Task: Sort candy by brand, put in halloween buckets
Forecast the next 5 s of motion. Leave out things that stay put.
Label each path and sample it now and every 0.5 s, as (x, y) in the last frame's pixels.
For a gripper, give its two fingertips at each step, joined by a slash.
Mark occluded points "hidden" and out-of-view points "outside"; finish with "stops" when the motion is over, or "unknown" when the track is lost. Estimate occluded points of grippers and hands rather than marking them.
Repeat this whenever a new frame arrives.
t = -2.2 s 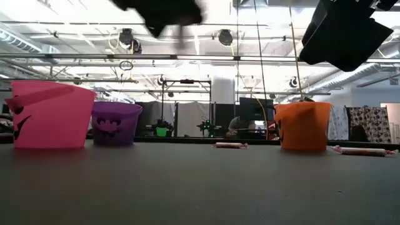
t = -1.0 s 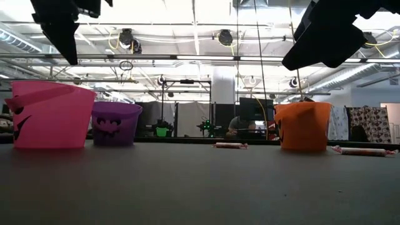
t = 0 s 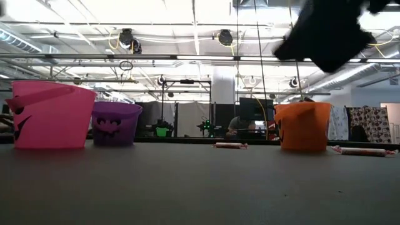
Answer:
wrapped candy roll: (364, 151) (364, 151) (364, 151) (364, 151) (364, 151) (364, 151) (364, 151) (364, 151) (364, 151) (364, 151) (338, 146)
left gripper: outside outside outside outside (88, 55)/(92, 51) (68, 82)/(71, 81) (59, 92)/(64, 90) (86, 70)/(83, 65) (121, 40)/(108, 33) (156, 11)/(132, 1) (156, 20)/(140, 0)
right gripper: (275, 55)/(292, 31) (252, 21)/(273, 2) (250, 23)/(270, 4) (249, 24)/(270, 4) (250, 24)/(271, 4) (257, 36)/(278, 13) (265, 48)/(281, 23) (292, 81)/(302, 61) (324, 119)/(328, 107) (356, 157)/(355, 152) (329, 148)/(331, 144)

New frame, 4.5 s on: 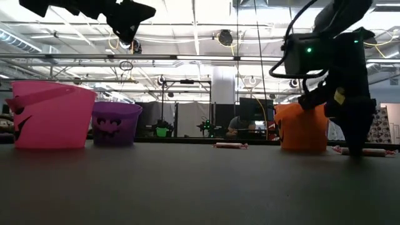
wrapped candy roll: (364, 151) (338, 146) (259, 67) (225, 38) (219, 34) (219, 29) (200, 27) hidden hidden hidden hidden
left gripper: (156, 11)/(132, 1) (156, 20)/(140, 0) (179, 51)/(172, 30) (208, 46)/(206, 23) (223, 40)/(224, 16) (226, 36)/(226, 27) (206, 37)/(206, 31) (137, 57)/(135, 52) (68, 77)/(65, 73) (79, 72)/(79, 67) (106, 62)/(109, 56)
right gripper: (356, 157)/(355, 152) (329, 148)/(331, 144) (249, 60)/(252, 56) (219, 31)/(217, 24) (218, 27)/(217, 18) (214, 21)/(211, 13) (222, 54)/(223, 31) (225, 63)/(226, 39) (228, 71)/(229, 48) (231, 92)/(225, 77) (232, 114)/(221, 108)

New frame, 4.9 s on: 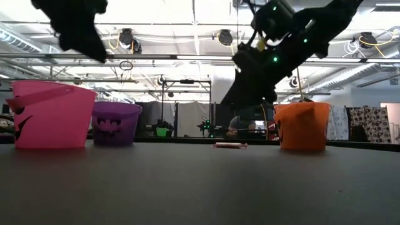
wrapped candy roll: (230, 146) (230, 146) (230, 146) (196, 125) (116, 61) hidden hidden hidden hidden hidden hidden
left gripper: (104, 63)/(107, 56) (115, 58)/(117, 53) (125, 54)/(127, 49) (120, 39)/(122, 33) (126, 22)/(127, 14) outside outside outside (143, 0)/(131, 0) (119, 3)/(110, 1) (105, 18)/(98, 6)
right gripper: (234, 111)/(221, 104) (227, 130)/(222, 125) (220, 149)/(223, 145) (190, 124)/(192, 121) (112, 57)/(113, 53) (74, 61)/(72, 55) (99, 65)/(96, 56) (160, 54)/(157, 43) (221, 43)/(218, 30) (272, 47)/(273, 37) (287, 63)/(287, 61)

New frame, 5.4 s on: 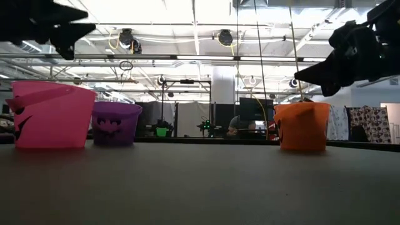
left gripper: (96, 27)/(88, 14) (96, 44)/(87, 32) (91, 44)/(79, 31) (92, 49)/(80, 38) stops
right gripper: (294, 77)/(294, 74) (297, 80)/(297, 77) (303, 102)/(304, 100) stops

